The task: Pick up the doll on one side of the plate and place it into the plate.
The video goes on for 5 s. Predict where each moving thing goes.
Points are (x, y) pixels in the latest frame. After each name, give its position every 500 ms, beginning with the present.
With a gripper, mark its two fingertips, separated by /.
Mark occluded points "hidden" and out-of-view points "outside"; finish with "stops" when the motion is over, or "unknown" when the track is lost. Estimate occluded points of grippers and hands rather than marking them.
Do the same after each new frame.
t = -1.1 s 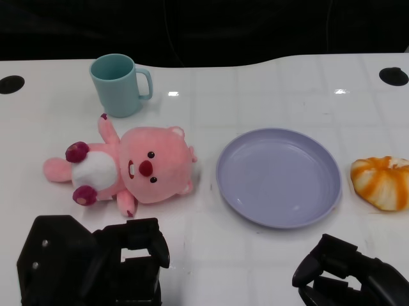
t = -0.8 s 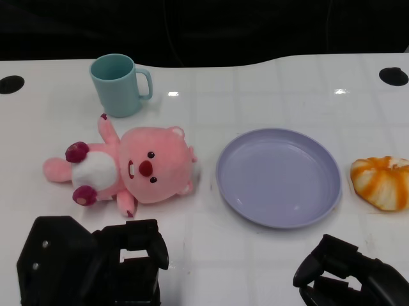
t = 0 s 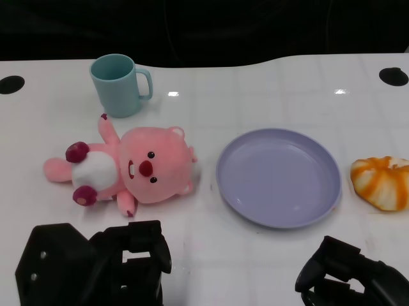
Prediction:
left gripper: (159, 276)/(169, 273) (161, 264)/(172, 265) (173, 242)/(183, 200) (158, 208)/(166, 147) (133, 190)/(137, 117) (116, 187)/(118, 119) (106, 188)/(111, 131) (105, 189)/(112, 141) (107, 190)/(113, 147) (110, 190)/(117, 147) (115, 188)/(125, 142)
right gripper: (302, 294)/(297, 290) (302, 296)/(297, 293) (298, 301)/(292, 297) (298, 305)/(291, 302) (298, 305)/(291, 302) (297, 304)/(290, 302) (296, 304)/(289, 302) (295, 304)/(288, 301) (291, 303)/(284, 299) (287, 299)/(281, 296) (287, 295)/(281, 291)

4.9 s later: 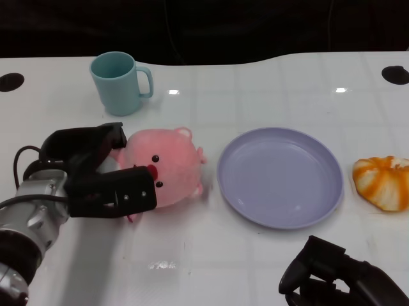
pink plush doll: (133, 169) (145, 154) (192, 141) (256, 140) (277, 149) (281, 171) stops
left gripper: (113, 190)/(123, 145) (123, 178)/(132, 126) (168, 164)/(181, 112) (228, 162)/(243, 113) (248, 168)/(262, 122) (253, 175)/(277, 115) (238, 177)/(257, 109) (223, 179)/(236, 104) (208, 181)/(216, 98) (190, 203)/(206, 169) (155, 231)/(168, 231)
right gripper: (286, 296)/(281, 292) (291, 293)/(284, 289) (286, 296)/(280, 292) (275, 301)/(269, 298) (270, 300)/(264, 296) (273, 298)/(267, 294) (277, 296)/(271, 292) (281, 294)/(275, 290) (285, 292)/(279, 289) stops

